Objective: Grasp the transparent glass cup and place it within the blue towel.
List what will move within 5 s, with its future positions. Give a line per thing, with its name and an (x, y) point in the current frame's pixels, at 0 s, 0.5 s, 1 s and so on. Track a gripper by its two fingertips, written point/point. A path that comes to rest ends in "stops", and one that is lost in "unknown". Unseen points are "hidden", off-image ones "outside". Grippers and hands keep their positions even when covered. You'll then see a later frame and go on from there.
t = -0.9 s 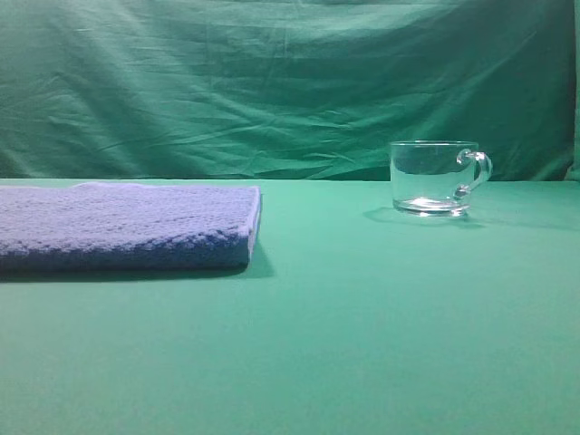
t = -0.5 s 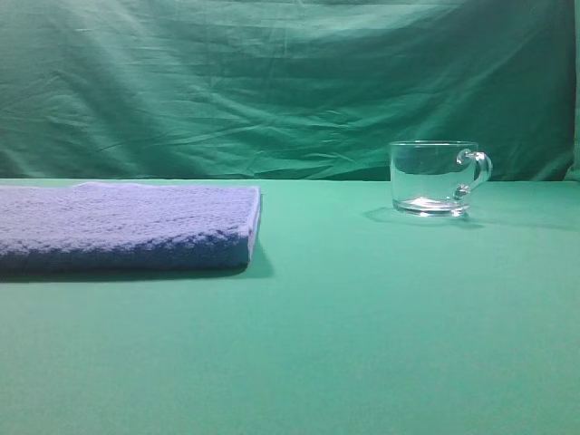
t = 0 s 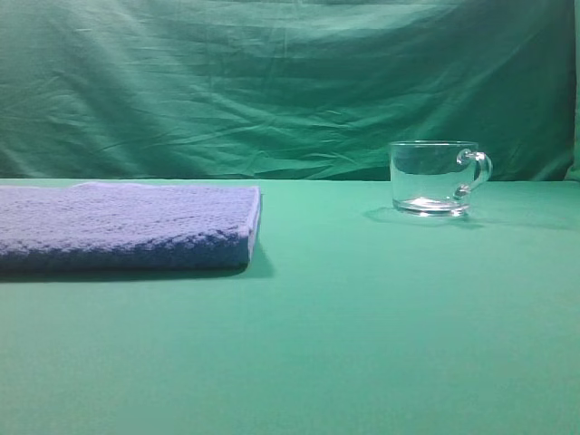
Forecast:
transparent glass cup: (437, 178) (437, 178) (437, 178) (437, 178) (437, 178) (437, 178) (437, 178) (433, 177) (406, 162) (274, 101) (58, 170)
black robot gripper: outside outside outside outside outside (462, 120)/(539, 129) (455, 158)/(513, 161) (456, 186)/(483, 186) (437, 169)/(454, 169) (307, 101)/(324, 102) (98, 163)/(129, 160)

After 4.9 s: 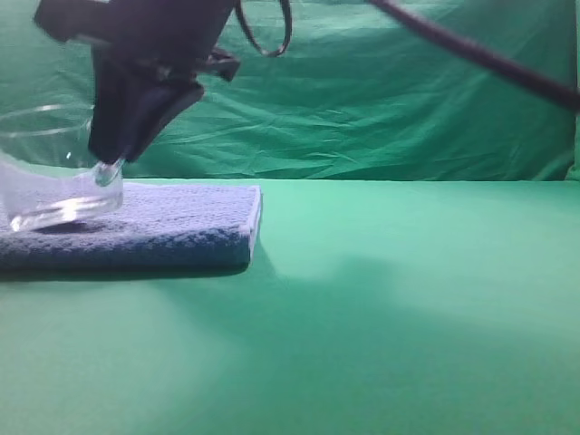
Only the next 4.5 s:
transparent glass cup: (60, 168) (46, 180) (40, 185) stops
black robot gripper: (106, 161)/(130, 160) (57, 169)/(128, 160) outside outside outside outside outside outside outside outside

